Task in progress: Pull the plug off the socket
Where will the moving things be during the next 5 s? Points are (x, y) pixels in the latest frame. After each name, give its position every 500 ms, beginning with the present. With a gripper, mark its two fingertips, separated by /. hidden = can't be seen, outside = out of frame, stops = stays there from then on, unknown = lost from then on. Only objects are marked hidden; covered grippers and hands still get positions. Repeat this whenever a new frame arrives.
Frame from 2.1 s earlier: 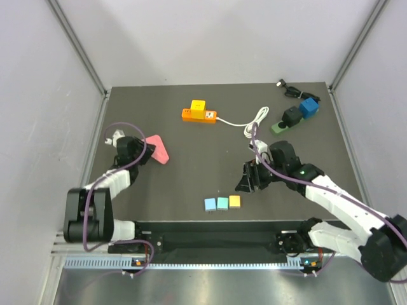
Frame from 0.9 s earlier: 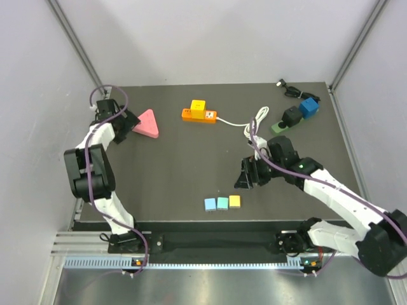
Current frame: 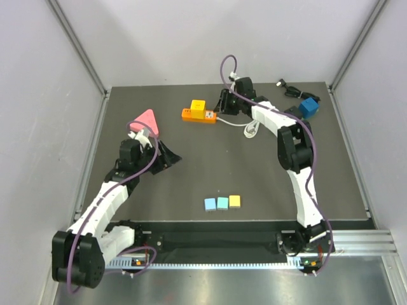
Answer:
orange power strip: (199, 116) (199, 116) (197, 118) (198, 131) (199, 138) (198, 140) (198, 139) (198, 139) (197, 140) (196, 141) (195, 143)
large yellow cube plug: (198, 109) (198, 109) (195, 111) (198, 125) (198, 131) (198, 133) (198, 132) (197, 132) (196, 133) hidden (193, 136)
robot's left gripper: (171, 164)/(181, 158) (173, 165)/(184, 160) (173, 150)/(186, 145) (182, 125)/(201, 125) (185, 129)/(203, 133) (191, 133)/(203, 136) (191, 133)/(204, 135) (191, 133)/(204, 135) (190, 134)/(203, 135) (190, 137)/(203, 139) (188, 139)/(201, 138)
robot's right gripper: (214, 112)/(220, 113) (208, 113)/(217, 114) (210, 117)/(213, 117) (213, 134)/(216, 134) (214, 142)/(217, 142) (215, 142)/(218, 143) (212, 140)/(216, 141) stops

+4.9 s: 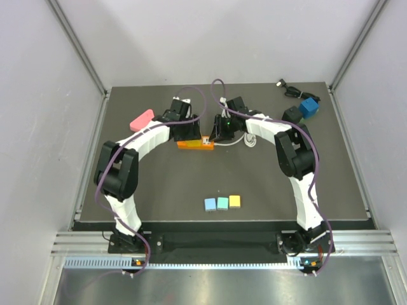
large yellow cube plug: (193, 137) (194, 135) (193, 135) (189, 169) (185, 200) (191, 206) (192, 207) (192, 200) stops
robot's left gripper: (188, 139)/(201, 138) (190, 136)/(204, 137) (188, 136)/(202, 137) (183, 177)/(196, 177) (178, 203)/(192, 201) (186, 207)/(200, 205) (185, 209)/(199, 207) (182, 201)/(201, 200) (176, 181)/(197, 182) (175, 162)/(195, 164) (170, 162)/(190, 164)
robot's right gripper: (210, 142)/(214, 142) (209, 141)/(213, 142) (208, 141)/(213, 142) (206, 142)/(213, 143) (207, 146)/(214, 146) (207, 147)/(214, 148) (207, 147)/(214, 148) (207, 145)/(217, 145) (213, 141)/(225, 141) (212, 150)/(220, 149) (201, 147)/(206, 147)

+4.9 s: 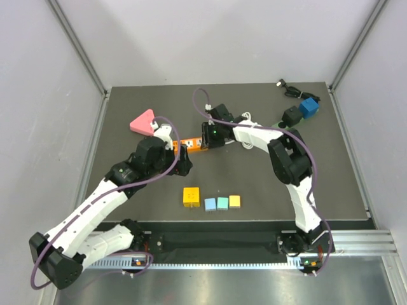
orange power strip: (191, 145) (178, 122) (174, 112) stops
green power strip: (293, 119) (293, 119) (293, 119) (293, 119) (293, 119) (292, 120) (292, 121) (280, 127) (252, 138) (244, 139) (244, 139)
black cube plug: (292, 116) (292, 116) (292, 116) hidden hidden hidden hidden hidden hidden (242, 138) (242, 138)
blue cube plug: (308, 107) (308, 107) (308, 107) (308, 107) (308, 107) (308, 107) (308, 107) (296, 113) (265, 121) (255, 123) (255, 123)
robot's left gripper: (171, 162)/(191, 165) (163, 161)/(184, 163) (165, 162)/(185, 164) (180, 167)/(198, 169) (184, 169)/(201, 171) (182, 169)/(199, 171) (184, 171)/(200, 173) (186, 172)/(202, 175) (190, 173)/(206, 176) (204, 162)/(220, 165) (219, 155)/(234, 159)
robot's right gripper: (202, 148)/(208, 148) (181, 125)/(188, 126) (182, 109)/(193, 110) (265, 112)/(282, 118) (273, 129)/(288, 137) (269, 122)/(283, 129) (272, 128)/(281, 133) (264, 133)/(273, 138) (225, 150)/(241, 155) (249, 129)/(270, 135) (268, 147)/(288, 154)

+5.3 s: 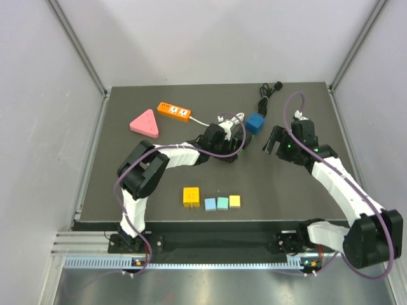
robot's right gripper: (265, 149)/(285, 156) (254, 127)/(272, 138) (234, 125)/(253, 132) (236, 133)/(252, 140) (237, 134)/(250, 139) (236, 133)/(249, 137) (238, 131)/(250, 136) (236, 130)/(248, 133) (240, 130)/(251, 135) (238, 128)/(250, 130) (241, 136)/(252, 140)

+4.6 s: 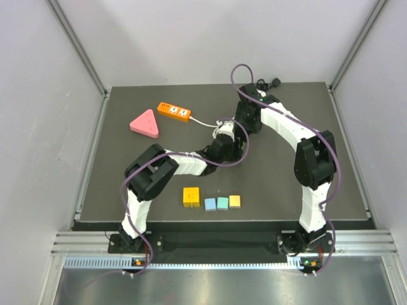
green power strip: hidden (245, 141) (242, 141) (239, 141) stops
black cube plug: (241, 134) (245, 141) (246, 142) (245, 142) (244, 141) (243, 141) (243, 141) (244, 141) stops
robot's left gripper: (231, 150)/(241, 151) (231, 158)/(242, 161) (233, 159)/(243, 159) (233, 161)/(241, 160) (232, 160)/(237, 159) (229, 159)/(235, 158) (229, 158)/(234, 157) (228, 156)/(233, 156) (229, 158)/(234, 157) stops
robot's right gripper: (239, 129)/(251, 132) (241, 137)/(252, 141) (241, 138)/(252, 141) (241, 138)/(250, 142) (241, 137)/(249, 142) (238, 137)/(249, 143) (238, 140)/(246, 144) (240, 140)/(248, 146) (241, 141)/(250, 145) (244, 144)/(252, 150) (244, 143)/(253, 148)

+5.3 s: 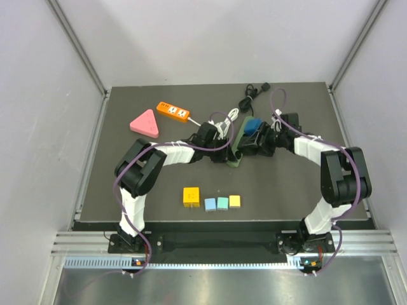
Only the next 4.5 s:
green power strip: (240, 142) (236, 138) (232, 135) (232, 135) (232, 135) (233, 136) (234, 137) (235, 137) (235, 138) (238, 141)
black cube plug: (248, 146) (251, 148) (253, 151) (256, 163) (254, 186) hidden hidden hidden (261, 202) (261, 202)
blue cube plug: (253, 127) (249, 124) (244, 121) (244, 121) (246, 121) (246, 122) (247, 123) (247, 123) (249, 124) (250, 128)
robot's left gripper: (230, 161)/(235, 160) (230, 161)/(235, 161) (223, 154)/(228, 153) (224, 154)/(229, 153) (225, 156)/(230, 155) (226, 156)/(230, 155) (226, 157)/(231, 156) (227, 157)/(231, 156) (228, 158)/(232, 157) (230, 162)/(234, 161)
robot's right gripper: (246, 146)/(254, 151) (246, 145)/(255, 149) (250, 151)/(259, 155) (251, 170)/(263, 170) (247, 187)/(259, 186) (239, 191)/(252, 191) (246, 195)/(259, 197) (248, 203)/(270, 206) (253, 151)/(273, 158) (243, 129)/(259, 138)

